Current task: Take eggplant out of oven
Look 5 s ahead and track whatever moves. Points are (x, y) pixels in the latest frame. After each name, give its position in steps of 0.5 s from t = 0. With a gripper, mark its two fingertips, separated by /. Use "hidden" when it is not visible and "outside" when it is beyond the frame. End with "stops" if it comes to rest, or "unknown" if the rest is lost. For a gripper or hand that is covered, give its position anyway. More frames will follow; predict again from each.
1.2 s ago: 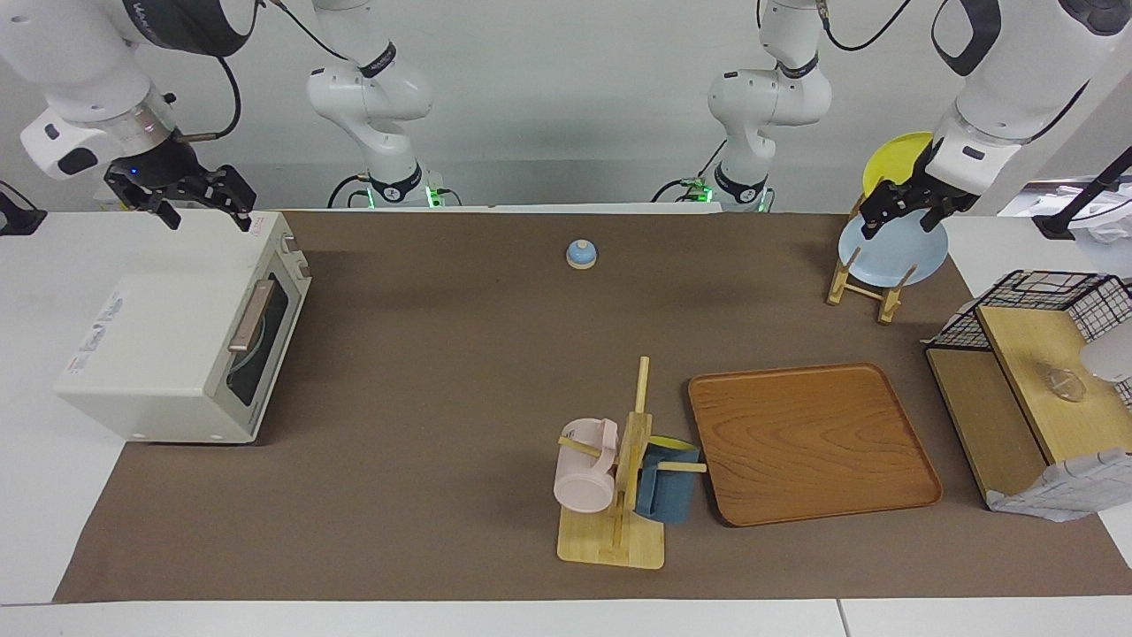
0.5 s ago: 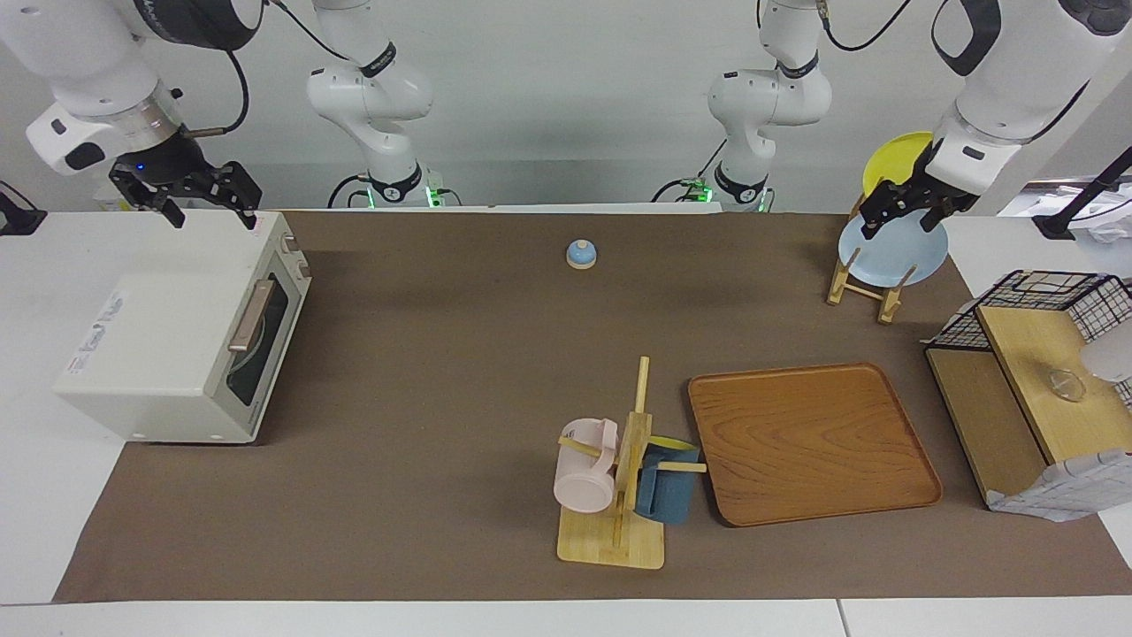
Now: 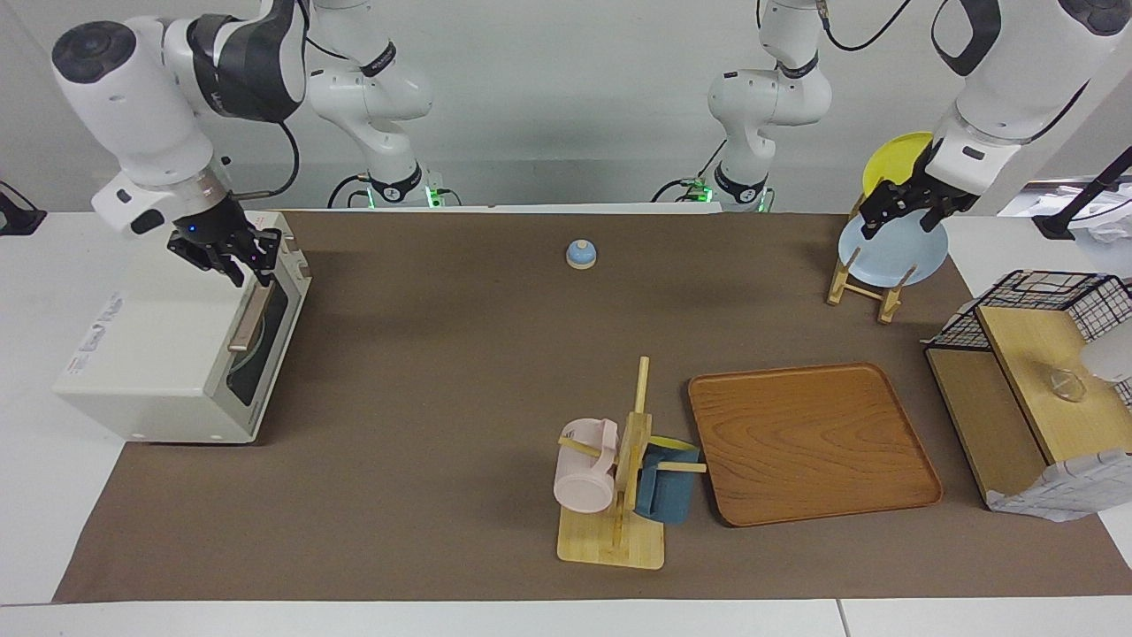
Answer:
oven door with glass window: (262, 334) (263, 335) (273, 344) (311, 359) (318, 366) stops
pale green plate: hidden hidden (249, 349) (249, 349) (255, 349) (266, 350) (263, 350) (316, 342) (478, 338) (568, 342) (580, 345)
dark eggplant: hidden hidden hidden (246, 343) (246, 344) (247, 347) (245, 347) (301, 342) (467, 337) (557, 339) (568, 341)
robot's left gripper: (870, 233)/(925, 225) (870, 233)/(925, 225) (870, 233)/(925, 225) (870, 233)/(925, 225) (870, 233)/(925, 225) (870, 233)/(925, 225) (870, 233)/(925, 225) (870, 233)/(924, 225) (869, 232)/(923, 224) (867, 232)/(921, 224) (804, 280)/(855, 270)
robot's right gripper: (239, 281)/(266, 281) (245, 308)/(245, 308) (286, 324)/(286, 324) (364, 375)/(365, 375) (385, 377)/(395, 378) (290, 337)/(327, 345) (295, 349)/(316, 353) (341, 344)/(342, 344) (540, 335)/(541, 336) (622, 362)/(627, 363) (510, 337)/(540, 347)

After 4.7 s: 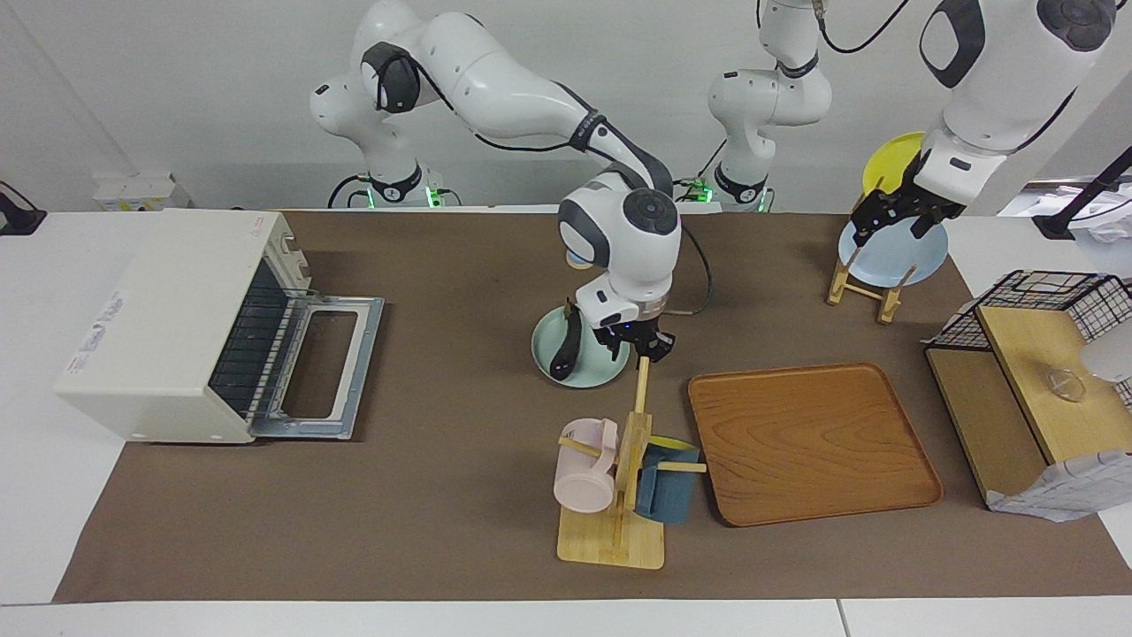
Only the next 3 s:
oven door with glass window: (318, 366) (318, 366) (318, 366) (318, 366) (306, 355) (265, 337) (262, 335)
dark eggplant: (568, 341) (568, 341) (568, 341) (568, 341) (609, 367) (806, 416) (818, 435)
robot's left gripper: (861, 242)/(914, 233) (711, 317)/(757, 305) (587, 340)/(631, 331) (544, 350)/(585, 343) (589, 365)/(604, 361) (802, 417)/(818, 414) (808, 435)/(828, 432)
robot's right gripper: (613, 359)/(634, 367) (428, 347)/(442, 352) (377, 371)/(378, 371) (370, 373)/(370, 373) (354, 357)/(355, 357) (261, 300)/(267, 301) (199, 219)/(252, 221)

